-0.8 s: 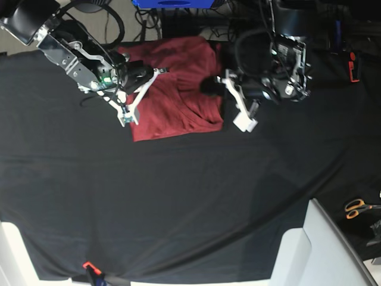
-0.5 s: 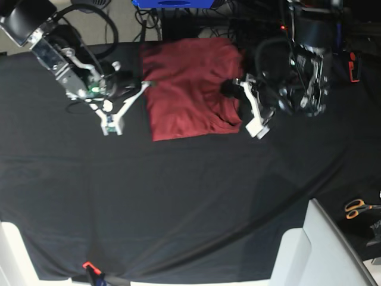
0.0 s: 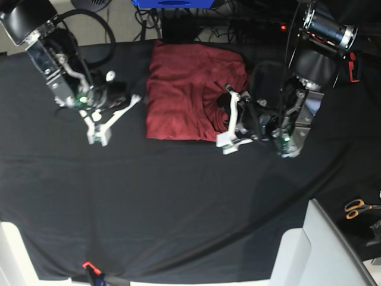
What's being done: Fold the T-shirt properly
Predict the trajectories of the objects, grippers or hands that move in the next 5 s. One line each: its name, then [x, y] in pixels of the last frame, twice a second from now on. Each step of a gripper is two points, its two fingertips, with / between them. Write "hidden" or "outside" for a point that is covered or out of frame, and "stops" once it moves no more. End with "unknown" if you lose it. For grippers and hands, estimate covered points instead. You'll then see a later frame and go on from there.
red T-shirt: [195, 93] [187, 98] [177, 101] [166, 101] [174, 113] [167, 116] stops
robot's left gripper: [224, 105]/[222, 102] [219, 126]/[218, 122] [179, 122]/[179, 118] [186, 126]/[186, 122] [187, 144]/[188, 140] [166, 150]/[166, 146] [163, 144]/[164, 141] [158, 144]/[158, 140] [158, 147]/[160, 138] [166, 171]/[171, 140] [155, 197]/[153, 161]
robot's right gripper: [119, 107]/[119, 107] [107, 111]/[107, 111] [93, 120]/[93, 119] [93, 120]/[92, 120] [91, 124]/[90, 124] [89, 126]/[89, 126] [84, 131]/[83, 131] stops

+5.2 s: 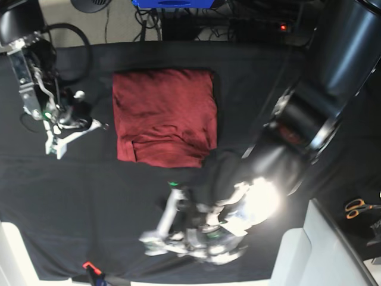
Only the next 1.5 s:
robot's left gripper: [170, 222]/[163, 202] [263, 142]/[262, 141] [272, 35]/[272, 35] outside
robot's right gripper: [81, 126]/[81, 126] [57, 122]/[56, 122] [49, 45]/[49, 46] outside

